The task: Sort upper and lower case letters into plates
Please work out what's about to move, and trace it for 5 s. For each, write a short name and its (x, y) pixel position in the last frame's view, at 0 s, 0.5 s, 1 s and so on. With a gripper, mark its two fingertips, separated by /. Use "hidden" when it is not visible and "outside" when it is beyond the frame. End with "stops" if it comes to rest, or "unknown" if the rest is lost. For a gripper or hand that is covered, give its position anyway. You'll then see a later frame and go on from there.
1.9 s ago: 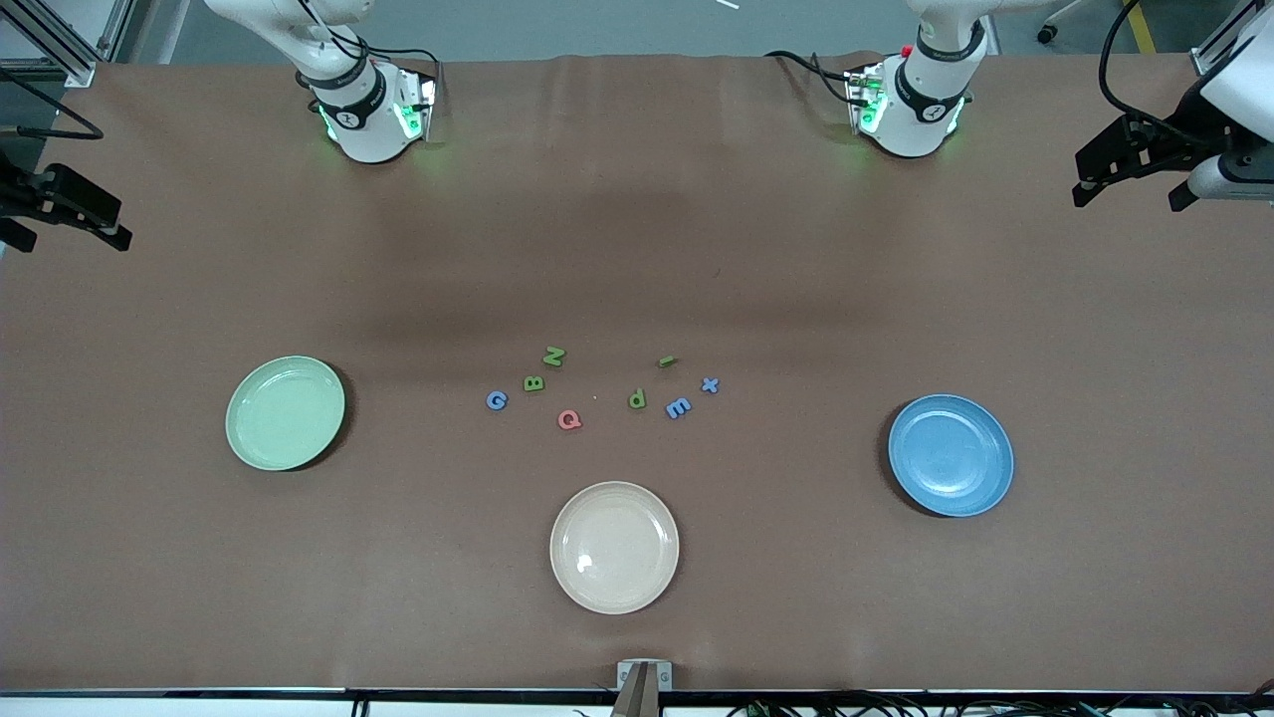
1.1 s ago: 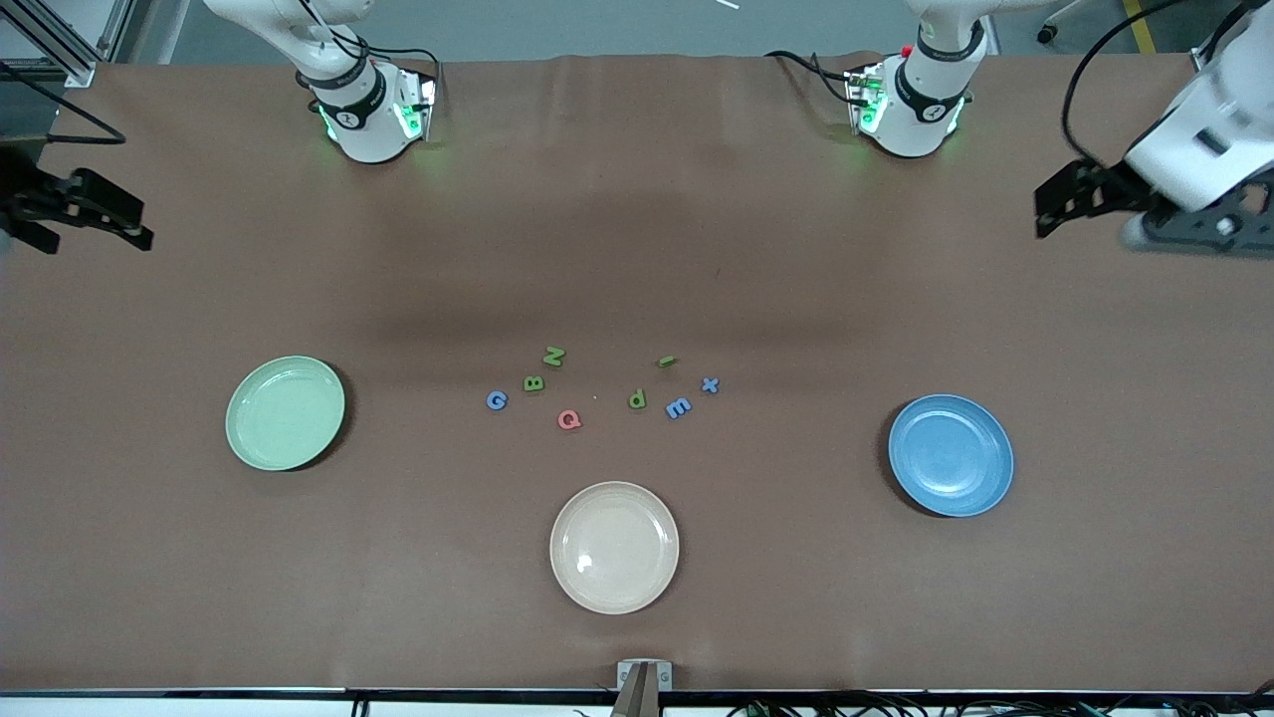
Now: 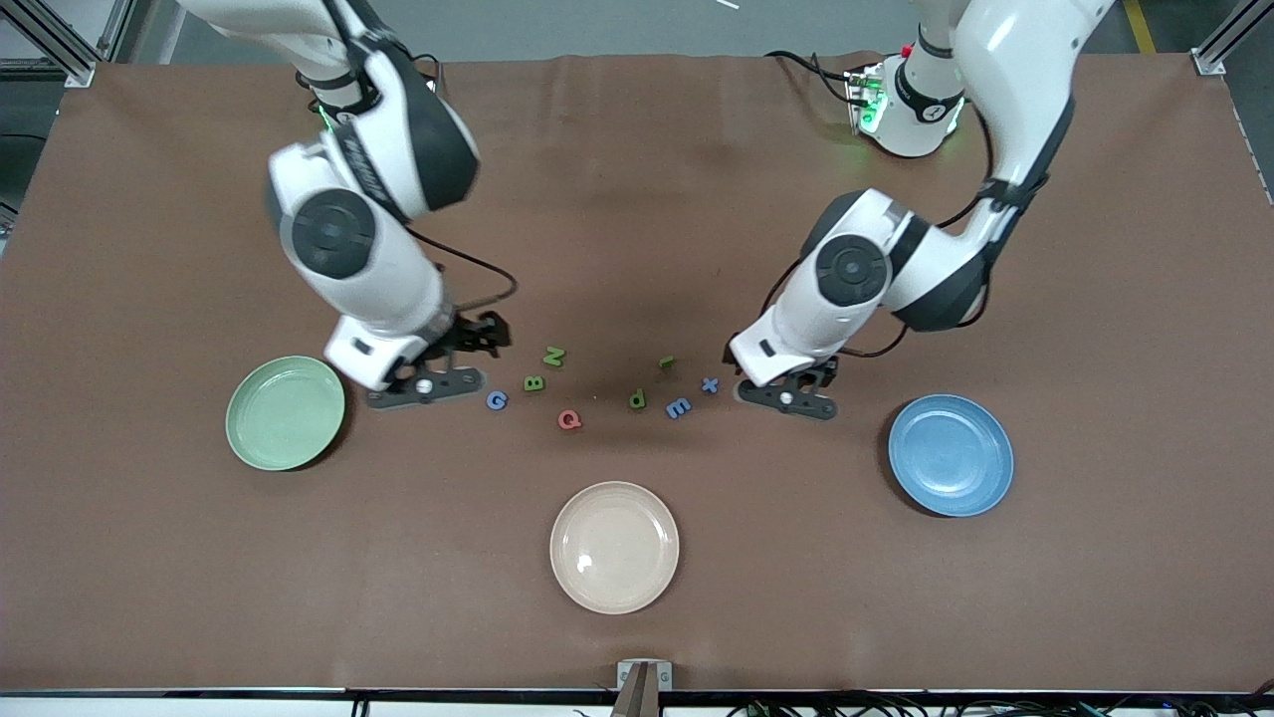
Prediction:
blue letter x: (711, 384) hidden hidden hidden hidden hidden hidden hidden hidden hidden (969, 446)
robot's left gripper: (738, 371)/(793, 383) (704, 369)/(748, 379) (694, 370)/(728, 378) (697, 376)/(727, 383) (701, 382)/(725, 387) (725, 403)/(739, 405) (855, 440)/(870, 436) (938, 448)/(953, 443) (963, 448)/(988, 435) (886, 445)/(935, 420) (731, 421)/(776, 396)
robot's right gripper: (430, 363)/(496, 351) (528, 375)/(584, 374) (537, 393)/(589, 395) (542, 407)/(592, 411) (544, 416)/(592, 421) (549, 420)/(588, 424) (554, 422)/(584, 425) (557, 425)/(579, 427) (517, 426)/(541, 426) (359, 394)/(385, 390) (292, 383)/(316, 377)

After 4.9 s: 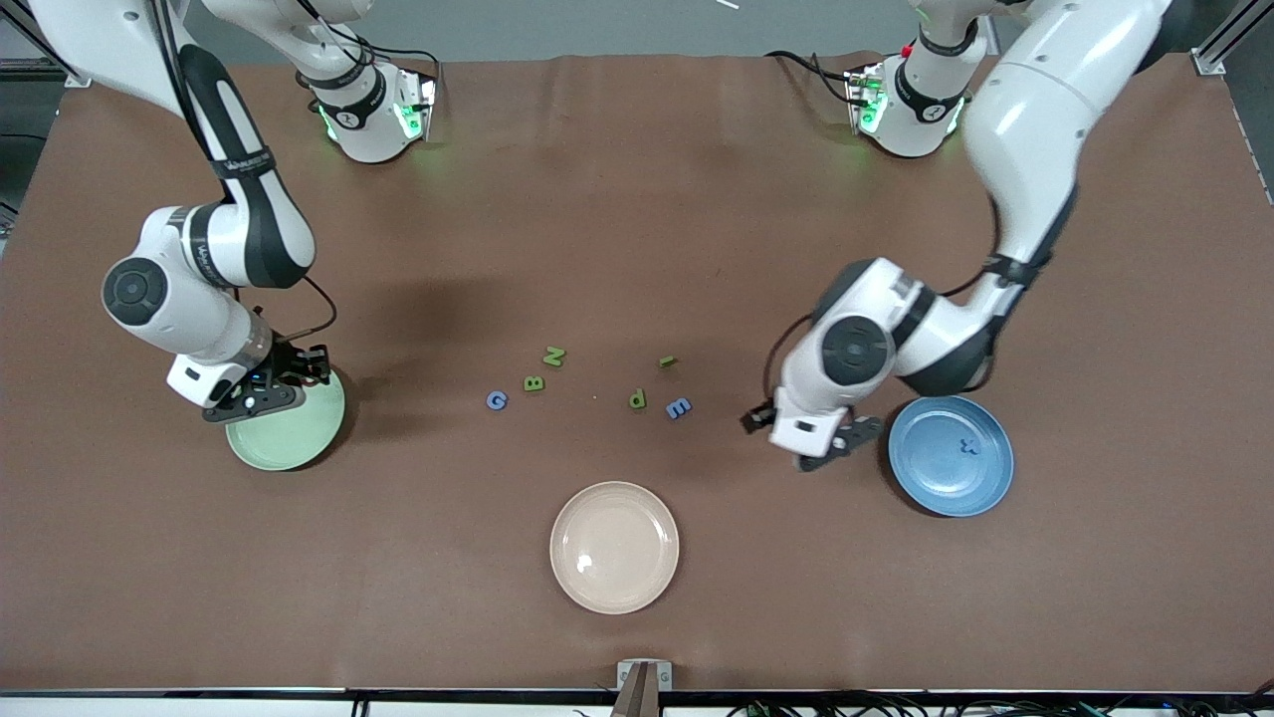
blue letter G: (496, 400) (496, 400) (496, 400) (496, 400) (496, 400) (496, 400) (496, 400) (496, 400) (496, 400) (496, 400) (451, 389)
blue letter m: (677, 408) hidden hidden hidden hidden hidden hidden hidden (942, 438) stops
robot's left gripper: (763, 424)/(810, 398) (670, 429)/(707, 404) (666, 425)/(694, 403) (669, 419)/(686, 406) (750, 443)/(766, 426) (880, 456)/(899, 440) (936, 446)/(955, 431) (894, 443)/(939, 410) (746, 393)/(787, 360) (660, 360)/(695, 337) (660, 369)/(690, 353)
robot's right gripper: (303, 384)/(326, 378) (283, 391)/(306, 384) (296, 393)/(317, 386) (276, 393)/(322, 379) (302, 378)/(356, 372) (419, 364)/(470, 376) (473, 381)/(516, 399) (481, 386)/(518, 401) (484, 391)/(509, 401) (489, 394)/(505, 401) (465, 376)/(483, 382)

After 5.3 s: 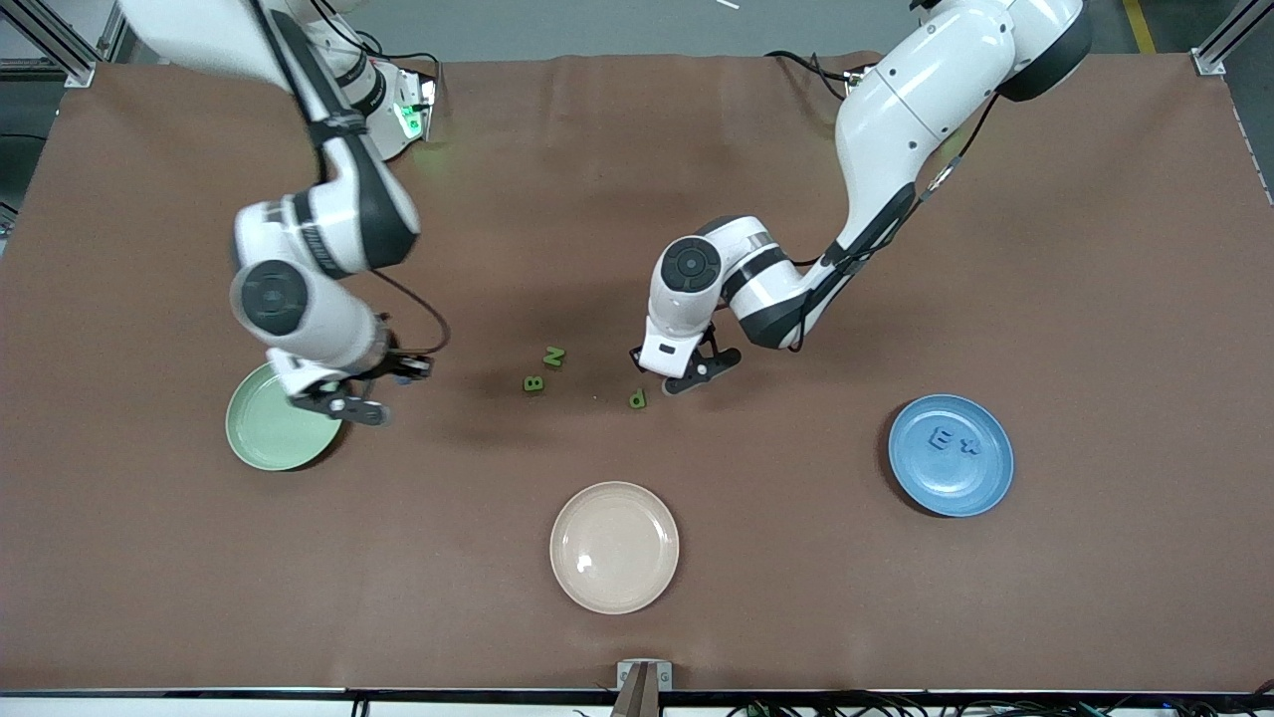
blue letter G: (404, 376) hidden hidden hidden hidden (318, 418) stops
robot's left gripper: (652, 367)/(680, 353) (652, 368)/(676, 356) (671, 373)/(687, 363) (676, 364)/(680, 361) (721, 391)/(725, 388) (853, 439)/(858, 436) (919, 452)/(925, 447) (908, 459)/(938, 436) (778, 445)/(816, 406) (681, 459)/(706, 414) (644, 445)/(668, 401)
robot's right gripper: (389, 368)/(409, 373) (287, 392)/(308, 392) (292, 415)/(311, 412) (308, 415)/(326, 412) (305, 414)/(330, 411) (283, 384)/(339, 383) (419, 347)/(476, 354) (505, 367)/(558, 364) (509, 380)/(560, 375) (514, 384)/(554, 381) (525, 385)/(546, 384)

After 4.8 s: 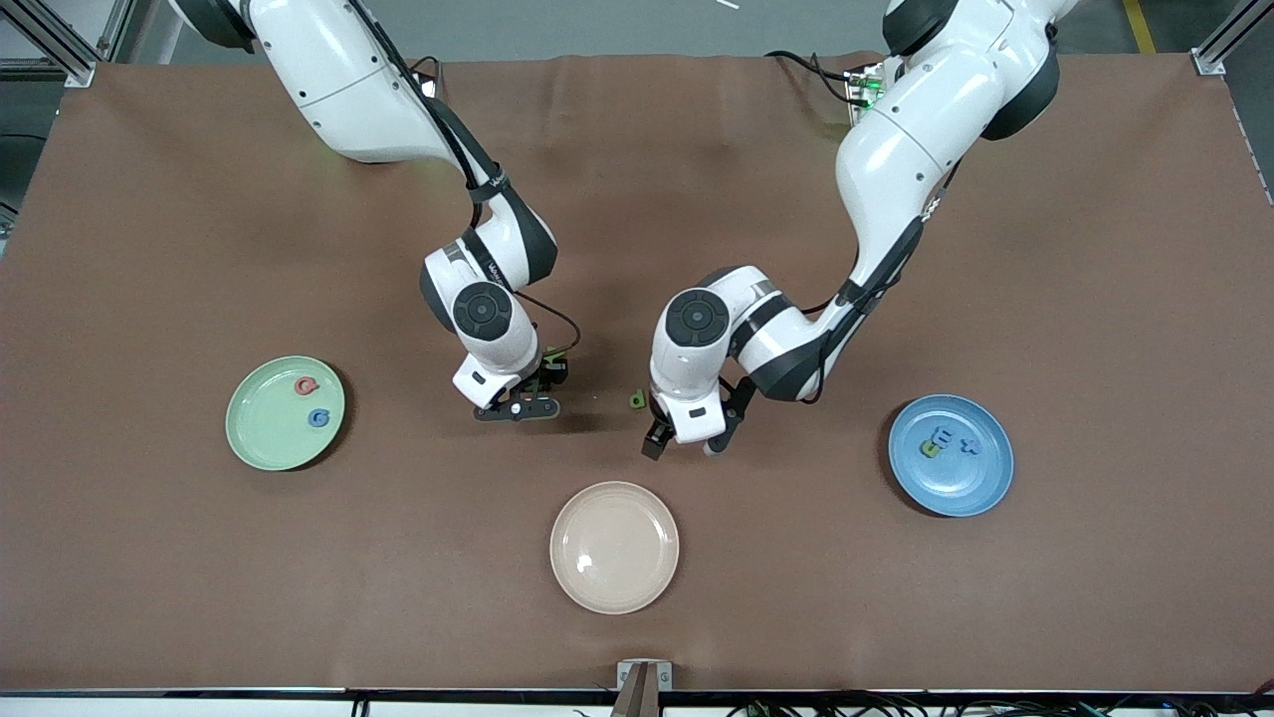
green letter B: (534, 382) (534, 382) hidden hidden hidden hidden hidden hidden hidden (273, 392) (273, 392)
green letter p: (637, 398) hidden hidden hidden hidden hidden hidden hidden hidden hidden (944, 446)
robot's left gripper: (656, 450)/(681, 405) (626, 431)/(651, 388) (623, 417)/(648, 380) (626, 412)/(643, 389) (631, 411)/(643, 396) (700, 437)/(712, 421) (802, 438)/(817, 423) (910, 440)/(928, 428) (931, 444)/(948, 433) (947, 462)/(986, 438) (997, 461)/(1058, 431)
robot's right gripper: (522, 385)/(547, 383) (527, 385)/(545, 384) (481, 377)/(501, 377) (346, 365)/(368, 365) (241, 377)/(261, 373) (258, 398)/(275, 390) (258, 399)/(273, 388) (264, 396)/(279, 385) (251, 407)/(284, 385) (268, 378)/(322, 363) (410, 326)/(468, 328)

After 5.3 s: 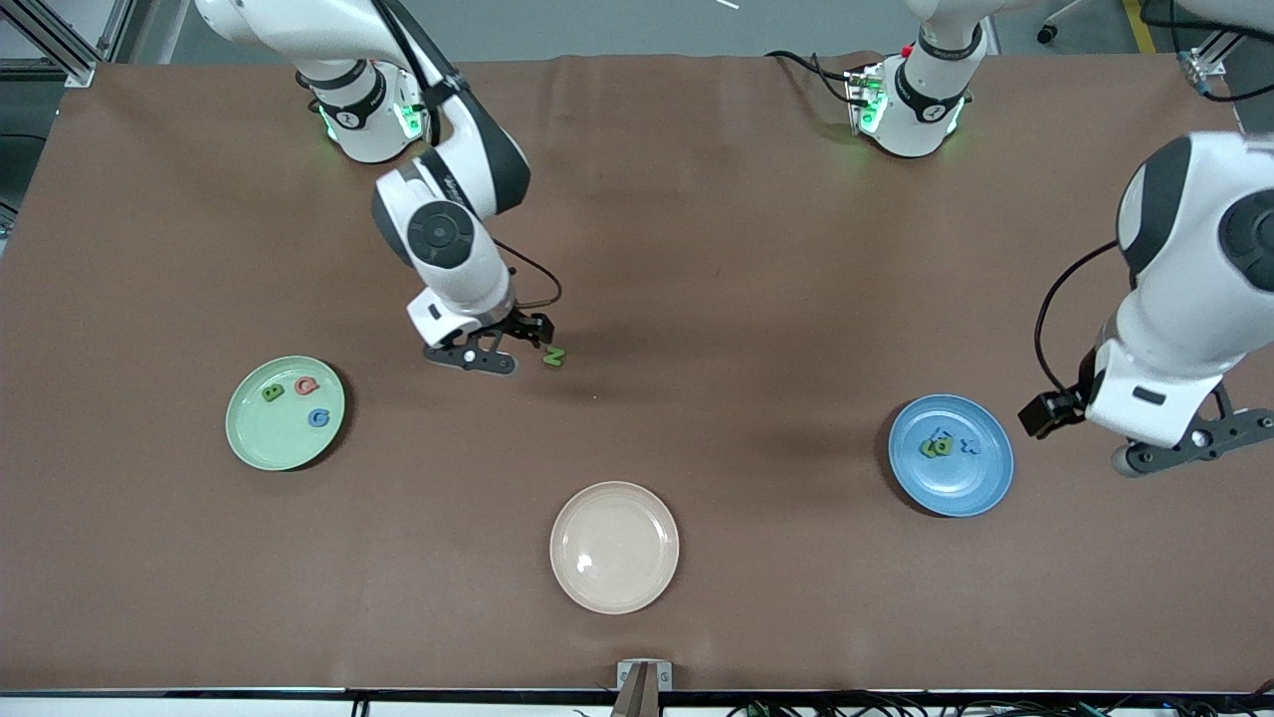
green letter N: (553, 356) (553, 356) (553, 356) (553, 356) (542, 357) (524, 358) (420, 387) (288, 424) (266, 437) (278, 435) (284, 432)
robot's left gripper: (1039, 433)/(1114, 409) (1062, 352)/(1150, 335) (1074, 295)/(1163, 285) (1067, 258)/(1157, 253) (1100, 243)/(1184, 234) stops
robot's right gripper: (481, 331)/(535, 341) (524, 347)/(572, 358) (541, 345)/(580, 353) (544, 350)/(574, 356) (551, 355)/(569, 359) (538, 354)/(556, 358) (401, 363)/(423, 366) (282, 418)/(303, 417) (253, 434)/(272, 430) (273, 432)/(292, 428) (267, 431)/(298, 425)

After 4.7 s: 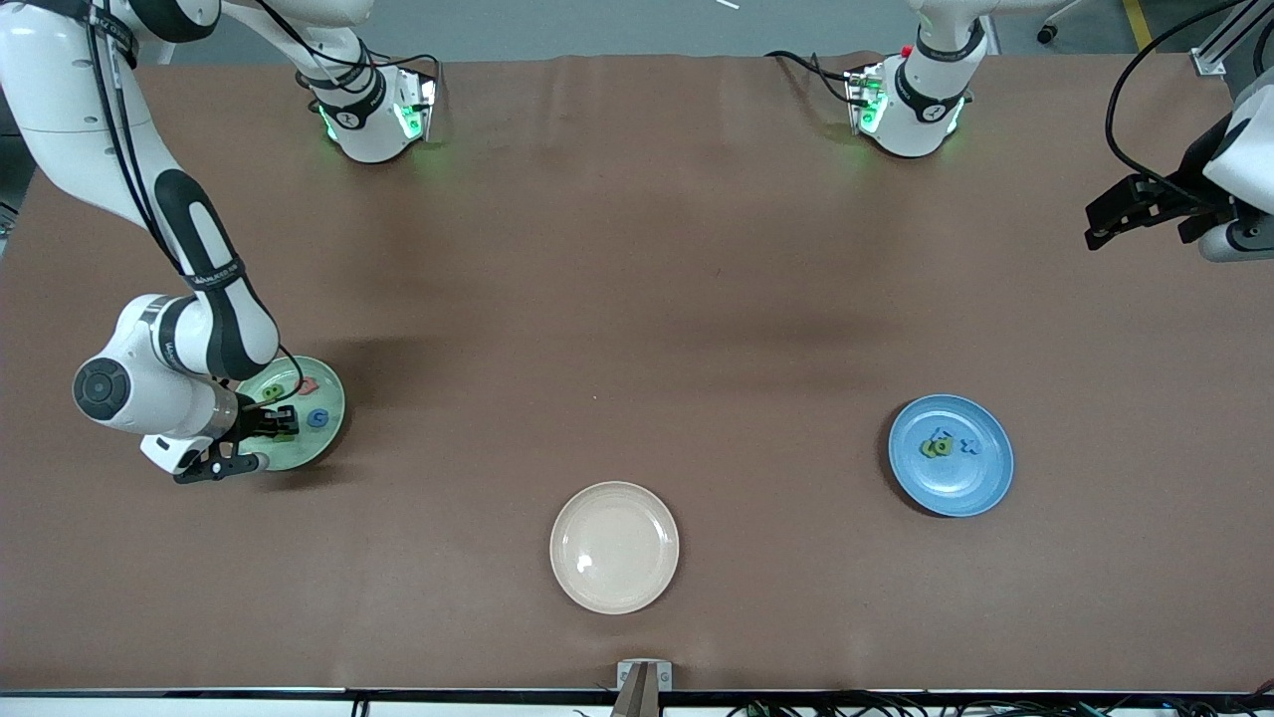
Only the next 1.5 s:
robot's right gripper: (275, 430)/(294, 427) (238, 417)/(288, 410) (170, 346)/(234, 344) (110, 261)/(185, 265)

